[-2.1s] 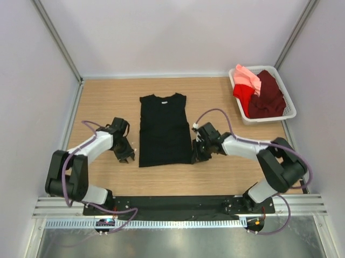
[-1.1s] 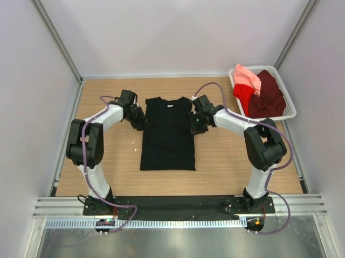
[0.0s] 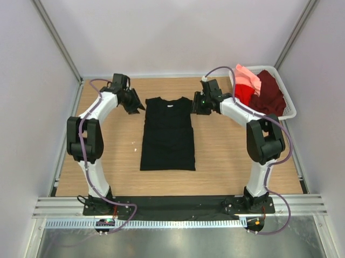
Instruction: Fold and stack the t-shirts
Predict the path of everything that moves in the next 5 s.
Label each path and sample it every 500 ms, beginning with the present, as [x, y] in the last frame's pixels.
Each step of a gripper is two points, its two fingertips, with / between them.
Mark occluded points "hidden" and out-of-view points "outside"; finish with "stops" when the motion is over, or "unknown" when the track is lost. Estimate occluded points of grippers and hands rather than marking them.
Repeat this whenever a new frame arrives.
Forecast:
black t-shirt: [168, 135] [168, 135] [170, 131] [170, 130] [170, 130] [170, 130] [170, 130] [171, 131] [174, 132] [176, 129] [176, 122]
robot's left gripper: [140, 112]/[144, 109] [145, 101]/[148, 98] [142, 98]/[146, 95] [134, 122]/[141, 117] [138, 160]/[145, 155] [142, 161]/[147, 157] [142, 163]/[147, 160] [144, 163]/[146, 162] [146, 164]/[146, 164] [146, 149]/[146, 149] [147, 119]/[147, 119]
robot's right gripper: [191, 113]/[197, 113] [188, 102]/[191, 103] [185, 96]/[191, 97] [192, 103]/[201, 105] [198, 154]/[207, 156] [194, 160]/[201, 161] [197, 161]/[197, 161] [197, 161]/[197, 161] [201, 163]/[201, 163] [206, 151]/[206, 151] [206, 126]/[206, 126]

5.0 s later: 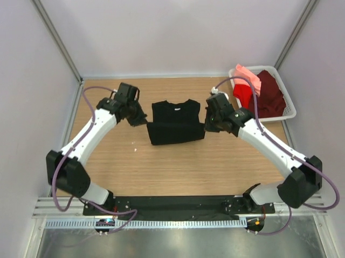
black t-shirt: [176, 123] [176, 116] [174, 109] [175, 105] [176, 105] [178, 103] [179, 103] [179, 103] [179, 108] [179, 123] [182, 130]
robot's left gripper: [147, 122]/[147, 122] [149, 97]/[149, 97] [150, 89]/[150, 89] [151, 83]/[154, 80] [154, 86]/[158, 83] [153, 101]/[158, 99] [152, 105]/[157, 103] [152, 105]/[157, 103] [156, 107]/[156, 107] [149, 126]/[151, 125] [158, 108]/[161, 106]
robot's right gripper: [206, 128]/[206, 128] [203, 103]/[203, 103] [197, 97]/[197, 97] [197, 94]/[206, 96] [195, 96]/[199, 97] [192, 94]/[196, 96] [193, 89]/[199, 93] [194, 108]/[202, 111] [198, 119]/[198, 119] [202, 140]/[205, 141] [211, 134]/[213, 135]

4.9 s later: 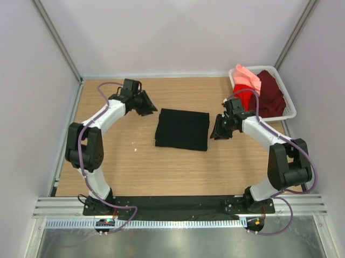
black t-shirt: [182, 130] [182, 130] [182, 130] [182, 130] [182, 130] [182, 130] [182, 130] [181, 129] [152, 113] [109, 98] [105, 95]
robot's left gripper: [154, 112]/[157, 110] [164, 114]/[167, 112] [162, 111]/[165, 109] [158, 108]/[162, 106] [157, 123]/[162, 120] [153, 134]/[160, 131] [156, 126]/[161, 124] [161, 129]/[161, 129] [137, 111]/[137, 111] [91, 102]/[91, 102] [85, 98]/[91, 94]
robot's right gripper: [211, 137]/[214, 138] [204, 121]/[205, 122] [207, 116]/[209, 116] [209, 115]/[214, 117] [205, 126]/[208, 127] [207, 135]/[211, 136] [209, 129]/[214, 130] [210, 128]/[214, 129] [210, 128]/[215, 129] [209, 127]/[214, 129] [207, 126]/[213, 128]

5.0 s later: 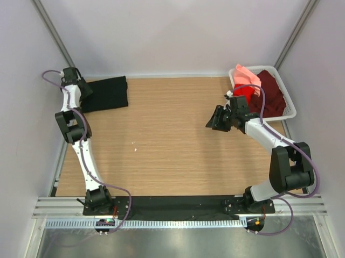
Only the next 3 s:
robot's left gripper: [86, 98]/[92, 94] [87, 92]/[103, 84] [122, 92]/[122, 92] [136, 94]/[136, 94] [129, 101]/[129, 101] [129, 106]/[130, 106] [142, 111]/[158, 110]
robot's right gripper: [207, 126]/[213, 128] [205, 118]/[220, 122] [208, 115]/[223, 120] [205, 114]/[220, 119] [206, 113]/[220, 117] [208, 113]/[222, 118] [218, 115]/[234, 119]

